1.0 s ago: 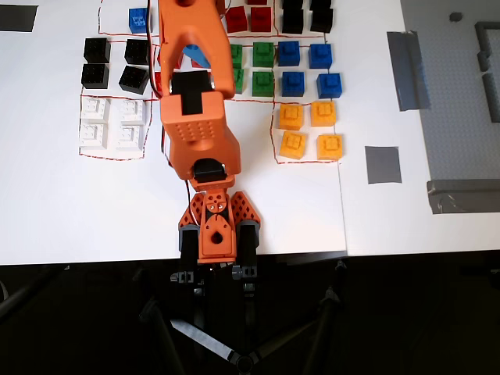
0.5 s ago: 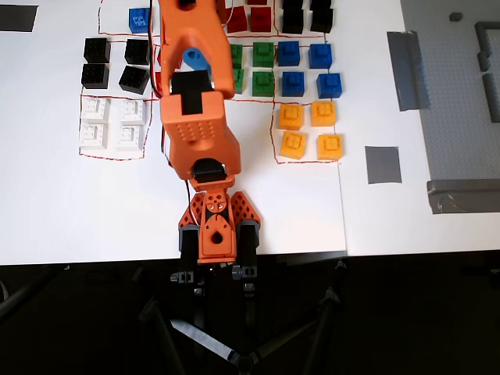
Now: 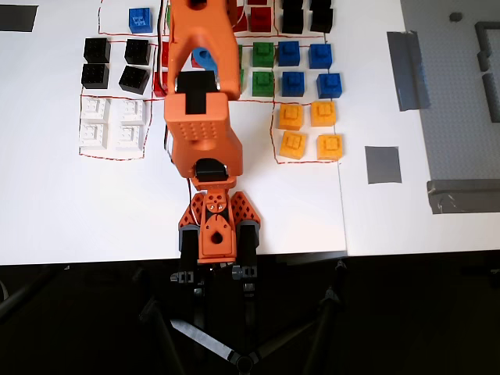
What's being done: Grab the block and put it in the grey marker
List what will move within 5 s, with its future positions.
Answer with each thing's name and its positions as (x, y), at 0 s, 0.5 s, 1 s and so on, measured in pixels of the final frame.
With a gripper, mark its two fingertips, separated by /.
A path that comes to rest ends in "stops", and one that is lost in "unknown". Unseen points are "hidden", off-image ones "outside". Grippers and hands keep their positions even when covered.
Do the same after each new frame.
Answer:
green block: (263, 84) (263, 84) (263, 84) (263, 84) (263, 84) (263, 84) (263, 84) (263, 90) (252, 83) (282, 77) hidden
orange arm gripper: (208, 75)/(206, 36) (233, 75)/(237, 35) (242, 79)/(249, 38) (245, 80)/(253, 39) (247, 86)/(256, 47) (253, 95)/(262, 58) (259, 102)/(269, 69) (259, 100)/(266, 80) (248, 92)/(255, 71) (277, 85)/(287, 66) (339, 119)/(357, 106)

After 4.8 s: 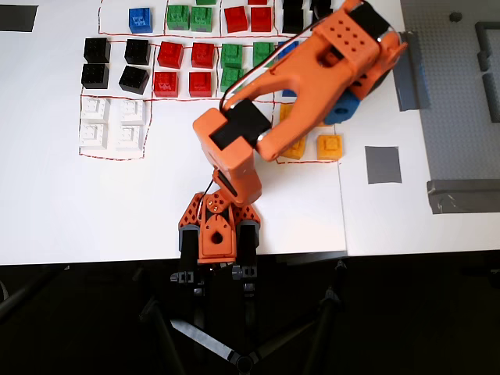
orange arm gripper: (325, 109)/(341, 93) (360, 135)/(379, 125) (378, 154)/(399, 148) (380, 163)/(405, 157) (382, 164)/(412, 155) (368, 143)/(400, 128) (314, 103)/(336, 74) (242, 77)/(249, 39) (208, 75)/(205, 42) (203, 70)/(200, 48) (203, 71)/(200, 49)

